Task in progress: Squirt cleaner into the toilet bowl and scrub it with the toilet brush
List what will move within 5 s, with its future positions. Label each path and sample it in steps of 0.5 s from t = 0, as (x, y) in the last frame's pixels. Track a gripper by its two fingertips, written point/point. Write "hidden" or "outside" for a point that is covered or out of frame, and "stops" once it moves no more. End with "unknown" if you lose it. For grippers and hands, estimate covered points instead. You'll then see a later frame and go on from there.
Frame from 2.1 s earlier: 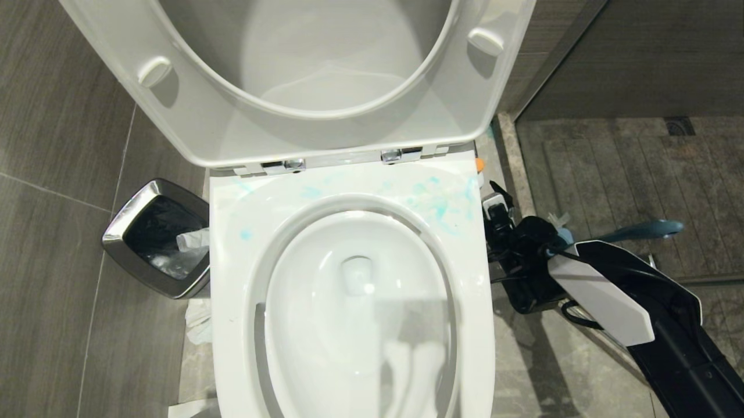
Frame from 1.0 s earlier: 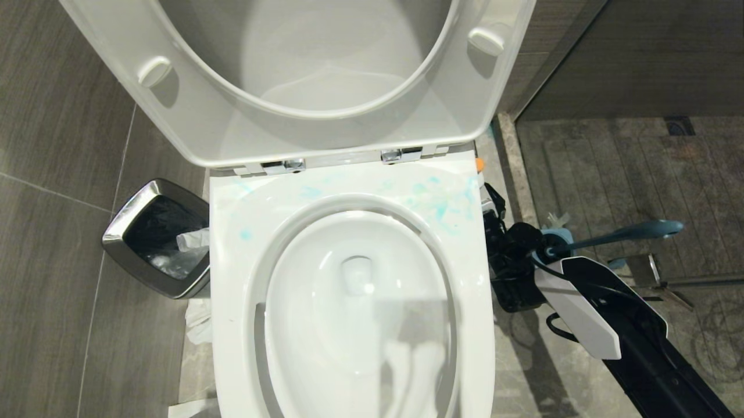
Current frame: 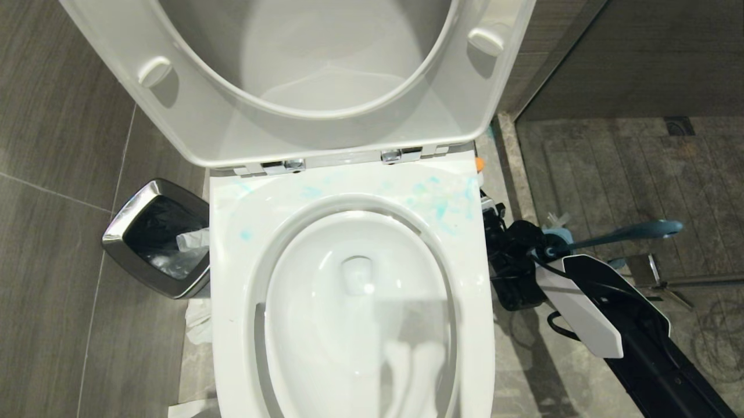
robot's right gripper: (456, 197)/(474, 189) (457, 217)/(471, 210) (459, 212)/(473, 205) (461, 205)/(474, 199) (457, 213)/(472, 206) (448, 221)/(477, 208) (445, 222)/(479, 206) (441, 207)/(478, 192) (438, 203)/(475, 187) (434, 207)/(471, 188) (443, 201)/(463, 192)

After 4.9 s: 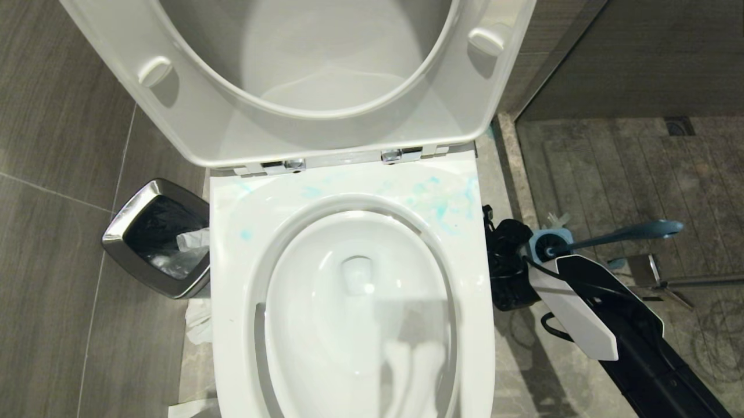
white cleaner bottle with orange cap: hidden (470, 199) (484, 183) (541, 126) (560, 93) (552, 91) (533, 111) (515, 113) (496, 86) (491, 83) (505, 109)
robot's right gripper: (443, 202)/(463, 192) (449, 189)/(467, 181) (468, 167)/(489, 159) (513, 132)/(542, 122) (562, 76)/(603, 62) (517, 79)/(563, 49) (499, 111)/(540, 67) (490, 125)/(511, 72) (478, 99)/(474, 46) (456, 117)/(433, 64) (489, 140)/(458, 93)

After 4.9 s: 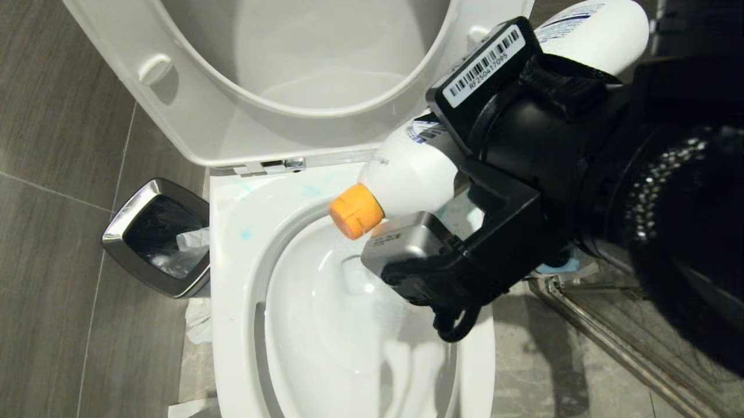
white cleaner bottle with orange cap: (502, 108) (514, 110) (527, 110) (513, 120) (500, 128) (502, 130) (505, 121) (539, 98) hidden hidden hidden
robot's right gripper: (476, 140)/(446, 93) (497, 151)/(465, 106) (544, 124)/(495, 85) (520, 129)/(467, 98) (525, 140)/(472, 110) (527, 140)/(475, 110) (526, 141)/(475, 111) (551, 129)/(510, 89) (623, 126)/(601, 71) (684, 95)/(714, 20) outside

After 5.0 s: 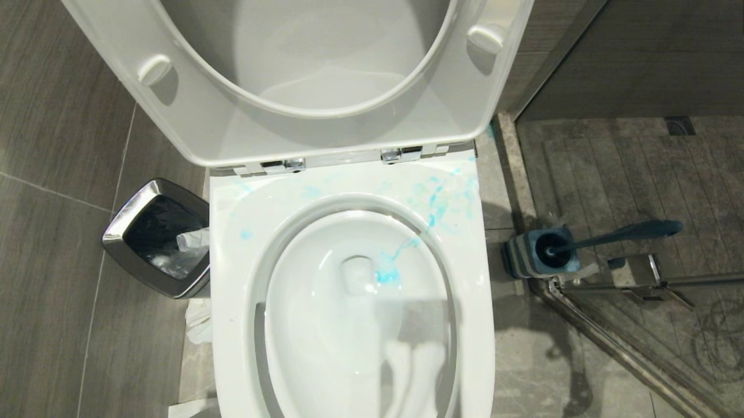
white cleaner bottle with orange cap: hidden hidden hidden hidden hidden hidden (742, 41) hidden hidden (743, 64) hidden

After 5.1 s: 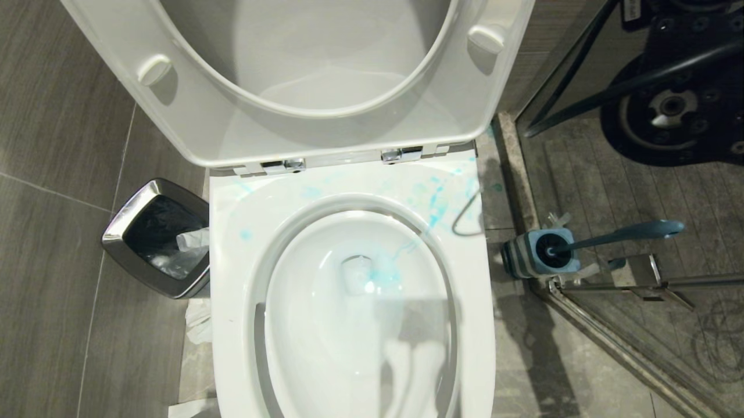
white cleaner bottle with orange cap: hidden (700, 75) (697, 57) (693, 38) (674, 21) (578, 81) (553, 107) (547, 130) (540, 153) (533, 173) (522, 179)
robot's right gripper: outside (667, 11)/outside outside outside outside (565, 65)/(595, 56) (547, 97)/(572, 96) (549, 120)/(574, 118) (541, 145)/(565, 143) (525, 164)/(548, 162) (509, 169)/(530, 166)

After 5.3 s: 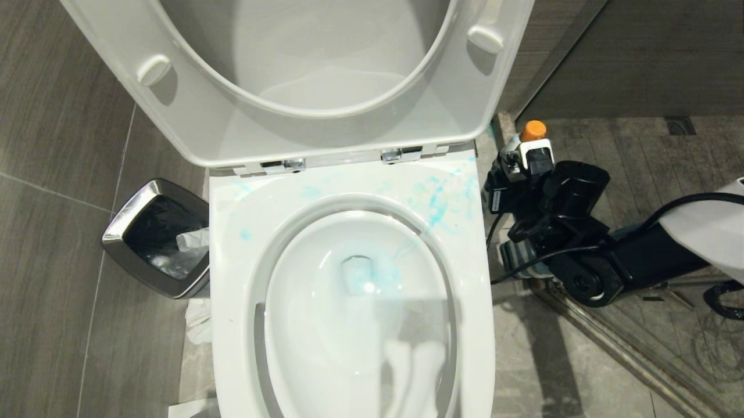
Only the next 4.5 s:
white cleaner bottle with orange cap: (515, 183) (498, 188) (482, 193) stops
robot's right gripper: (500, 173)/(520, 170) (485, 180)/(504, 178) (472, 181)/(489, 179) (468, 183)/(484, 181) (464, 188)/(481, 186) (456, 190)/(489, 186) (465, 213)/(505, 205) (494, 222)/(544, 211) (536, 217)/(545, 215) (541, 269)/(542, 269)

